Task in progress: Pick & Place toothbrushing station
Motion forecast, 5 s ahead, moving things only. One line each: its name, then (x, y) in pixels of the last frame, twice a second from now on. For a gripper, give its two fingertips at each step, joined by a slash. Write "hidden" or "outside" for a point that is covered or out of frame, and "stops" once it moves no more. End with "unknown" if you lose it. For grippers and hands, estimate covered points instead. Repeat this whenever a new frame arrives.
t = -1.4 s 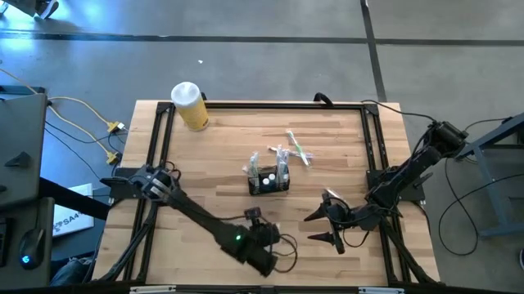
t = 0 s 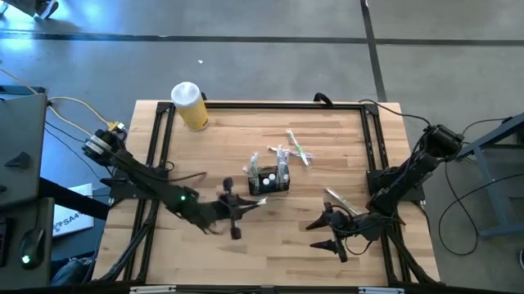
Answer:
small white-capped toothpaste tube: (259, 203) (264, 193) (268, 183) (270, 178) stops
robot's left gripper: (259, 203)/(259, 203) (264, 194)/(264, 194) (273, 178)/(273, 178) (273, 182)/(273, 182) (264, 179)/(264, 179) (265, 178)/(265, 179) (269, 177)/(269, 178) (274, 179)/(274, 180) (274, 180)/(274, 181) (278, 177)/(278, 179) (281, 173)/(282, 179)
robot's right gripper: (310, 245)/(307, 230) (310, 252)/(307, 237) (312, 259)/(308, 244) stops

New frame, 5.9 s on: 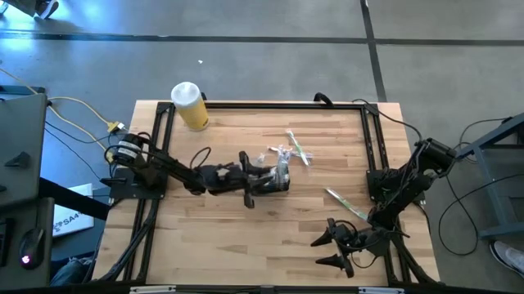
robot's left gripper: (273, 173)/(274, 179) (264, 173)/(265, 179) (265, 175)/(266, 181) (266, 177)/(266, 183) (268, 174)/(269, 183) (271, 175)/(271, 185) (270, 207)/(268, 218) (251, 235)/(248, 246) (238, 248)/(237, 259) stops
robot's right gripper: (316, 261)/(311, 246) (314, 260)/(310, 245) (315, 260)/(310, 245) (315, 260)/(310, 245) (315, 260)/(310, 245) (315, 260)/(310, 245) (314, 259)/(309, 243) (297, 241)/(294, 225) (281, 230)/(278, 213) (264, 204)/(269, 190) (262, 191)/(269, 178)

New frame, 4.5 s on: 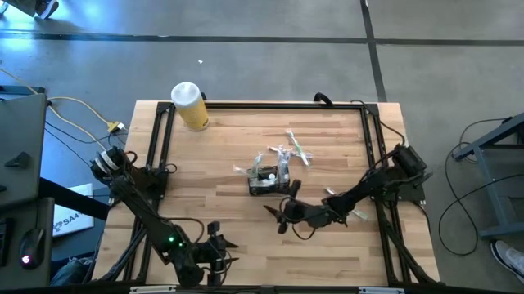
robot's right gripper: (264, 204)/(269, 190) (262, 191)/(269, 178) (261, 185)/(267, 173) (262, 185)/(265, 178) (261, 185)/(266, 175) (257, 181)/(262, 170) (257, 178)/(263, 168) (258, 176)/(260, 173) (257, 181)/(258, 180) (258, 184)/(259, 183) (258, 189)/(260, 182)

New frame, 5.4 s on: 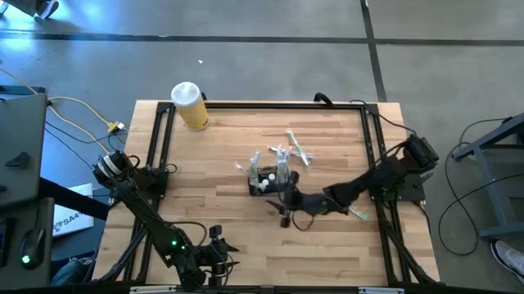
wrapped green and white toothbrush: (346, 203) (346, 203) (346, 203) (346, 203) (345, 203) (344, 203) (326, 206) (329, 239) (336, 266) (317, 281) (289, 268)
robot's left gripper: (239, 252)/(239, 262) (239, 252)/(239, 262) (240, 251)/(239, 262) (245, 247)/(244, 257) (246, 247)/(245, 257) (251, 250)/(250, 260) (256, 248)/(255, 258) (262, 263)/(259, 274) (271, 273)/(266, 284) (274, 275)/(270, 282) (274, 276)/(271, 282)
robot's right gripper: (264, 199)/(267, 189) (304, 231)/(304, 222) (337, 210)/(340, 206) (339, 211)/(345, 203) (336, 208)/(343, 199) (335, 201)/(339, 198) (320, 207)/(320, 207) (319, 242)/(318, 242) (328, 267)/(327, 267) outside (289, 270)/(289, 269)

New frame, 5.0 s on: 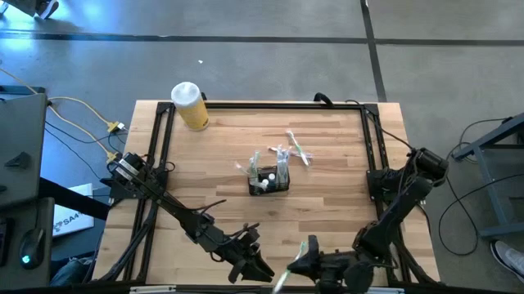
wrapped green and white toothbrush: (289, 268) (290, 265) (282, 252) (282, 247) (278, 256) (280, 261) (282, 265) (279, 270) (279, 275) (280, 273) (286, 267)
robot's left gripper: (274, 276)/(271, 282) (279, 267)/(278, 271) (280, 262)/(281, 266) (278, 263)/(279, 267) (278, 264)/(278, 265) (280, 265)/(280, 266) (282, 270)/(281, 271) (280, 274)/(280, 276) (279, 277)/(278, 278) (279, 275)/(278, 278) (281, 269)/(279, 275)
robot's right gripper: (289, 270)/(289, 269) (289, 266)/(289, 265) (280, 249)/(280, 249) (279, 248)/(279, 248) (282, 254)/(281, 252) outside/(310, 284) (296, 282)/(295, 270) (291, 282)/(289, 264) (285, 277)/(284, 259) (281, 272)/(281, 269) (286, 272)/(286, 271)

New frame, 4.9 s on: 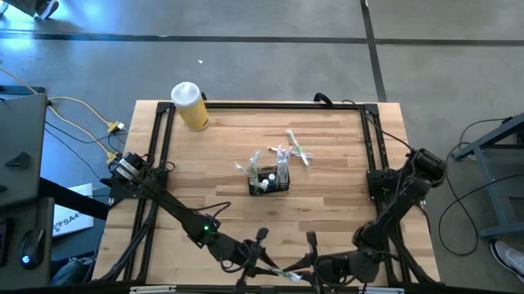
wrapped green and white toothbrush: (281, 273) (307, 242) (300, 209) (294, 200) (287, 191) (282, 180) (282, 172) stops
robot's left gripper: (281, 271)/(279, 275) (284, 258)/(280, 275) (282, 258)/(278, 275) (279, 261)/(275, 277) (277, 265)/(272, 281) (273, 269)/(268, 285) (272, 269)/(267, 285) (272, 268)/(267, 285) (272, 269)/(267, 285) (268, 257)/(263, 273) (262, 212)/(258, 227)
robot's right gripper: (284, 273)/(283, 272) (302, 237)/(302, 236) (294, 202)/(295, 201) (291, 186)/(292, 186) (287, 189)/(287, 188) (281, 181)/(281, 180) (281, 180)/(282, 179) (280, 180)/(281, 179) (281, 189)/(284, 181) (315, 162)/(319, 157) (304, 136)/(309, 133)

